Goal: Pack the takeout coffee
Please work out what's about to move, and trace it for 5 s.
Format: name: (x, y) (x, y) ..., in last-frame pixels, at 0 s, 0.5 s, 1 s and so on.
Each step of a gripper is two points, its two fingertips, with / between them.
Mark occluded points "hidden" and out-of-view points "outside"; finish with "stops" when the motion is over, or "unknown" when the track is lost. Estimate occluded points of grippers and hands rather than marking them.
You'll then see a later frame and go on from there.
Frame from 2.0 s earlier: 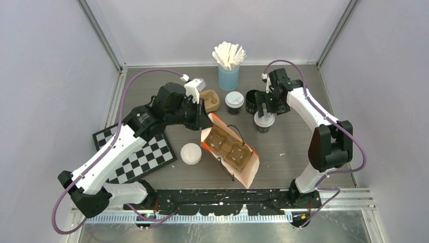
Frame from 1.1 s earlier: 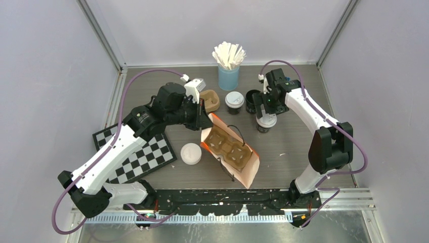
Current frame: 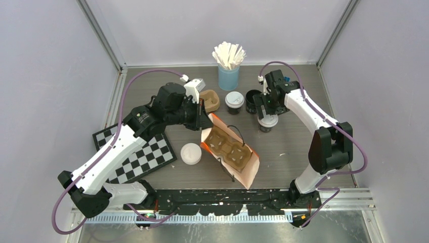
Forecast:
orange paper bag: (231, 150) (231, 151) (231, 151) (231, 151) (231, 152) (231, 152) (232, 150) (241, 145) stops
black coffee cup with white lid: (267, 122) (268, 122) (268, 122) (267, 122) (267, 122) (267, 122) (268, 123) (278, 101) (291, 96) (285, 86) (252, 94)
brown cardboard cup tray: (228, 148) (228, 149) (228, 150) (228, 150) (228, 150) (228, 150) (228, 150) (237, 150) (241, 150) stops
robot's left gripper: (213, 124)/(213, 124) (213, 125)/(213, 125) (213, 125)/(213, 125) (213, 126)/(213, 126) (213, 126)/(213, 126) (213, 126)/(213, 126) (212, 126)/(213, 126) (218, 125)/(220, 125) (223, 121)/(230, 121) (212, 121)/(224, 122) (201, 118)/(213, 119)
robot's right gripper: (261, 119)/(278, 114) (261, 118)/(279, 113) (261, 122)/(279, 117) (261, 118)/(279, 113) (261, 119)/(278, 114) (261, 118)/(277, 113) (262, 119)/(277, 114) (272, 98)/(291, 94) (290, 95)/(312, 90) (284, 86)/(305, 81) (255, 83)/(272, 75)

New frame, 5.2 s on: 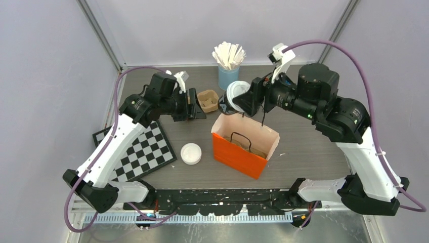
orange paper bag: (244, 144) (244, 144) (244, 144) (244, 143) (245, 137) (247, 133) (244, 136) (242, 140) (240, 141) stops
black coffee cup with white lid: (235, 98) (241, 120) (241, 127) (240, 132) (240, 132) (242, 133) (239, 136) (237, 139) (233, 140) stops
brown cardboard cup tray: (241, 150) (241, 150) (241, 150) (242, 149) (243, 141) (244, 133) (242, 134) (240, 135) hidden hidden hidden
robot's left gripper: (195, 118)/(206, 116) (204, 117)/(213, 115) (213, 121)/(220, 120) (222, 116)/(222, 116) (224, 118)/(224, 118) (225, 114)/(227, 116) (210, 125)/(217, 130) (210, 131)/(216, 135) (214, 137)/(214, 137) (213, 141)/(213, 141) (213, 143)/(213, 143)
robot's right gripper: (236, 98)/(252, 87) (238, 123)/(252, 109) (237, 139)/(248, 122) (237, 137)/(247, 119) (239, 144)/(246, 125) (241, 142)/(248, 123) (242, 149)/(248, 130) (241, 151)/(245, 132) (237, 150)/(240, 132) (234, 150)/(235, 132) (234, 150)/(235, 132)

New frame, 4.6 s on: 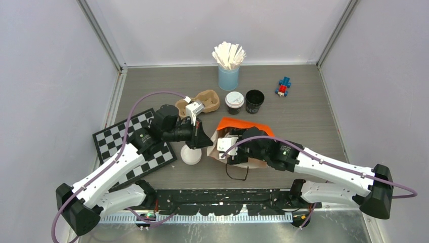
robot's right gripper: (233, 151)/(235, 133) (233, 149)/(234, 132) (230, 150)/(230, 133) (233, 150)/(232, 132) (231, 147)/(230, 130) (230, 147)/(229, 130) (227, 147)/(227, 130) (227, 145)/(227, 128) stops

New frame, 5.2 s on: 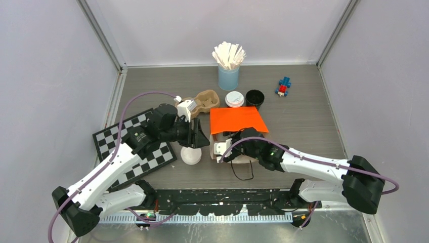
robot's left gripper: (201, 140)/(209, 142) (201, 138)/(210, 142) (201, 141)/(210, 143) (204, 141)/(212, 144) (208, 144)/(210, 144) stops

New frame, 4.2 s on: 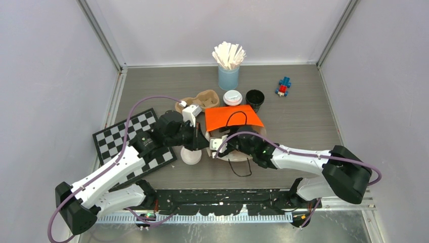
orange paper bag: (235, 133) (235, 133) (234, 134) (234, 134) (234, 134) (233, 131) (231, 129) (229, 128) (228, 126) stops
black lettered cup with white lid: (233, 101) (233, 101) (233, 101) (233, 101) (233, 101) (230, 99) (229, 97) (229, 96) (228, 96) stops
robot's right gripper: (221, 138)/(222, 123) (221, 138)/(222, 122) (220, 137)/(222, 122) (224, 141)/(225, 123) (226, 142)/(226, 126) (220, 136)/(221, 124) (216, 132)/(219, 122) (214, 128)/(217, 119) (212, 125)/(217, 117) (212, 123)/(217, 115) (216, 123)/(223, 113)

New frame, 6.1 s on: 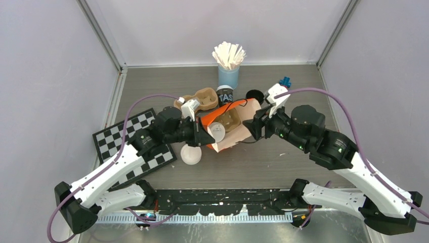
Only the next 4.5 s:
orange paper bag: (231, 124) (232, 121) (233, 121) (232, 121) (235, 125) (253, 125) (263, 123) (269, 123) stops
black coffee cup with white lid: (217, 131) (219, 133) (220, 133) (221, 135) (224, 133) (240, 131) (248, 130) hidden hidden hidden
brown cardboard cup tray: (225, 123) (225, 125) (225, 126) (225, 127) (228, 129) (250, 128) (261, 128) hidden hidden hidden
robot's left gripper: (214, 140)/(214, 140) (217, 137)/(217, 137) (218, 136)/(218, 136) (218, 136)/(218, 136) (217, 130)/(217, 130) (227, 128)/(227, 128) (233, 127)/(234, 127) (226, 125)/(234, 124) (216, 101)/(232, 100) (223, 92)/(237, 92)
robot's right gripper: (244, 121)/(256, 112) (256, 112)/(274, 107) (254, 101)/(265, 100) (253, 103)/(256, 102) (263, 105)/(263, 105) (288, 118)/(288, 118) (298, 116)/(298, 116) (292, 110)/(296, 111) (289, 95)/(311, 99) (301, 95)/(324, 98)

